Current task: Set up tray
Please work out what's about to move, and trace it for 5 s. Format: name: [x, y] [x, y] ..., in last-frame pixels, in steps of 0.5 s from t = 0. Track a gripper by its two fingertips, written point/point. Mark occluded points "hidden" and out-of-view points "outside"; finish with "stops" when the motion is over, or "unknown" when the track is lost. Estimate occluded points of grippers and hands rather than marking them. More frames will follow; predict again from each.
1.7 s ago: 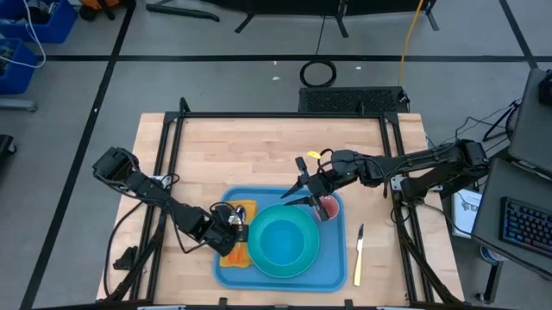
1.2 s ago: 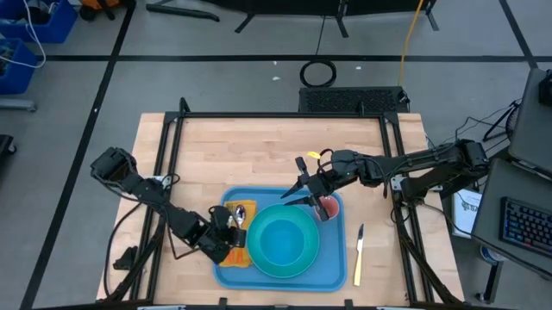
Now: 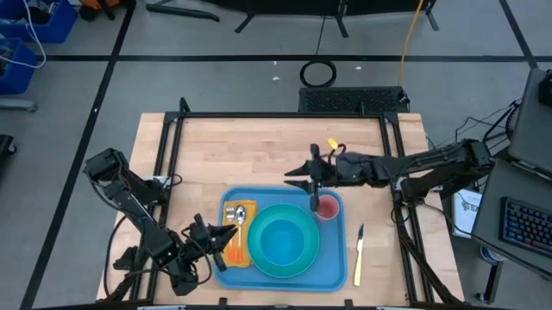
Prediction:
robot's left gripper: [236, 226]/[238, 229] [240, 217]/[242, 220] [243, 212]/[246, 215] [248, 211]/[250, 215] [249, 212]/[251, 215] [250, 214]/[252, 218] [252, 219]/[254, 222] stops
robot's right gripper: [284, 181]/[284, 175] [300, 188]/[302, 183] [313, 223]/[314, 219] [336, 220]/[338, 218] [349, 226]/[352, 225] [351, 236]/[354, 234] [362, 245]/[368, 243] [359, 254]/[369, 252] [358, 258]/[367, 256] [360, 255]/[366, 253] [363, 251]/[364, 251]

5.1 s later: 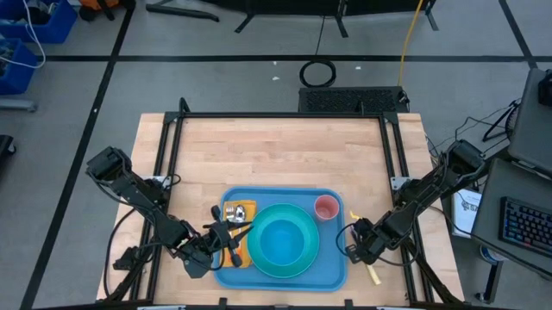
knife with cream handle: [364, 257] [364, 257] [359, 248] [355, 239] [351, 227] [349, 211] [347, 195] [344, 188] [339, 193] [331, 199] [322, 185]
robot's left gripper: [253, 222]/[255, 226] [253, 223]/[255, 226] [253, 223]/[255, 227] [253, 224]/[255, 228] [253, 224]/[255, 228] [254, 224]/[255, 228] [254, 223]/[256, 227] [262, 215]/[264, 218] [273, 208]/[275, 212] [274, 209]/[276, 213] [279, 199]/[280, 204]
robot's right gripper: [363, 251]/[364, 250] [363, 251]/[363, 250] [357, 242]/[358, 241] [354, 244]/[355, 244] [349, 229]/[350, 229] [348, 210]/[349, 209] [345, 198]/[346, 198] [343, 189]/[343, 188] [337, 192]/[337, 191] [328, 201]/[327, 199] [316, 188]/[316, 187]

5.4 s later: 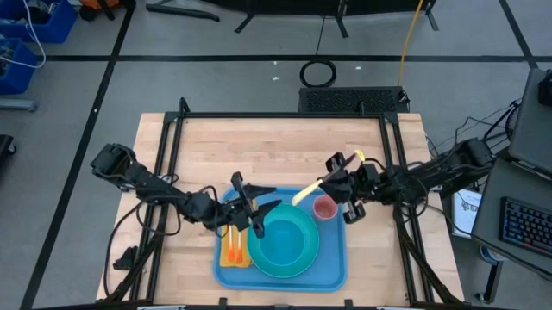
knife with cream handle: [323, 180] [311, 166] [307, 163] [304, 161] [304, 161] [303, 161] [302, 163] [283, 163] [241, 162] [235, 153] [237, 152]
robot's left gripper: [277, 189]/[282, 200] [280, 183]/[285, 194] [277, 174]/[282, 185] [277, 179]/[282, 190] [277, 176]/[283, 187] [278, 178]/[280, 182] [280, 183]/[280, 184] [276, 176]/[281, 186] [271, 174]/[278, 184] [262, 200]/[267, 208] [253, 175]/[259, 182]
robot's right gripper: [320, 182]/[319, 181] [310, 168]/[309, 167] [301, 163]/[301, 162] [301, 163]/[300, 162] [301, 163]/[300, 162] [301, 162]/[301, 161] [300, 163]/[299, 163] [301, 163]/[300, 162] [297, 169]/[297, 169] [296, 172]/[296, 172] [293, 183]/[293, 183]

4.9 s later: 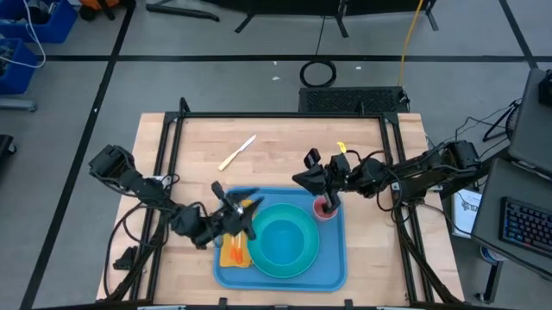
knife with cream handle: [237, 152] [237, 152] [237, 152] [237, 152] [237, 152] [237, 152] [240, 154] [247, 151] [252, 164] [255, 191] [258, 218]
robot's left gripper: [259, 190]/[265, 198] [236, 141]/[242, 145] [239, 132]/[240, 132] [229, 146]/[231, 148] [223, 154]/[231, 163] [222, 159]/[229, 166] [224, 161]/[227, 166] [229, 159]/[231, 163] [244, 156]/[246, 160] [256, 185]/[254, 189] [261, 217]/[257, 221]
robot's right gripper: [293, 176]/[293, 176] [295, 213]/[295, 213] [296, 219]/[296, 219] [306, 216]/[306, 216] [307, 215]/[307, 215] [306, 215]/[306, 215] [306, 215]/[306, 215] [306, 215]/[306, 215] [306, 215]/[306, 215] [306, 216]/[306, 215] [307, 225]/[302, 215]

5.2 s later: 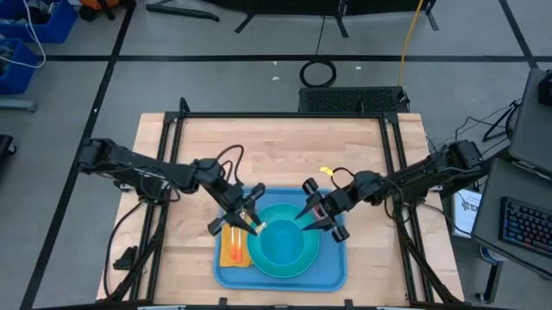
knife with cream handle: [260, 228] [266, 231] [273, 233] [279, 234] [282, 232] [280, 238] [280, 237] [280, 240] [282, 242] [285, 242] [283, 235]
robot's left gripper: [262, 229]/[258, 233] [270, 244]/[265, 248] [273, 242]/[269, 246] [274, 241]/[270, 245] [278, 236]/[275, 241] [274, 242]/[270, 246] [274, 242]/[270, 246] [278, 239]/[269, 248] [282, 236]/[270, 250] [283, 233]/[276, 246] [281, 229]/[278, 242]
robot's right gripper: [302, 228]/[296, 219] [285, 240]/[278, 228] [285, 246]/[277, 233] [283, 245]/[276, 232] [279, 243]/[272, 230] [278, 250]/[270, 237] [274, 245]/[272, 241] [274, 245]/[273, 243] [277, 249]/[275, 247] [280, 245]/[279, 242] [279, 239]/[279, 237]

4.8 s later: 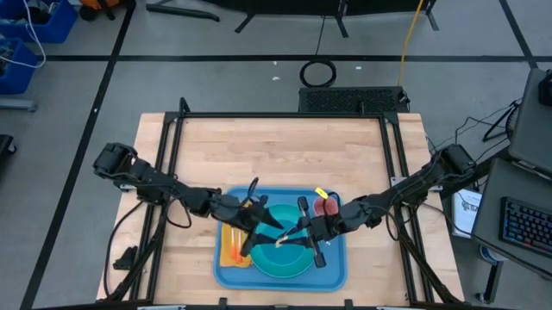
knife with cream handle: [284, 239] [282, 229] [281, 223] [280, 221] [280, 222] [278, 226] [274, 229] [266, 235] [257, 228] [246, 220] [238, 220]
robot's left gripper: [284, 229]/[280, 243] [278, 220]/[279, 233] [280, 219]/[280, 233] [280, 214]/[281, 227] [281, 224]/[281, 227] [281, 225]/[281, 229] [276, 229]/[276, 232] [270, 232]/[270, 236] [259, 228]/[260, 231] [246, 237]/[247, 239] [240, 252]/[241, 254]
robot's right gripper: [278, 240]/[278, 237] [278, 231]/[278, 229] [276, 224]/[276, 222] [275, 222]/[275, 220] [275, 223]/[275, 220] [276, 227]/[275, 216] [276, 230]/[275, 216] [277, 230]/[276, 215] [279, 225]/[280, 210] [282, 217]/[284, 204] [282, 217]/[284, 204]

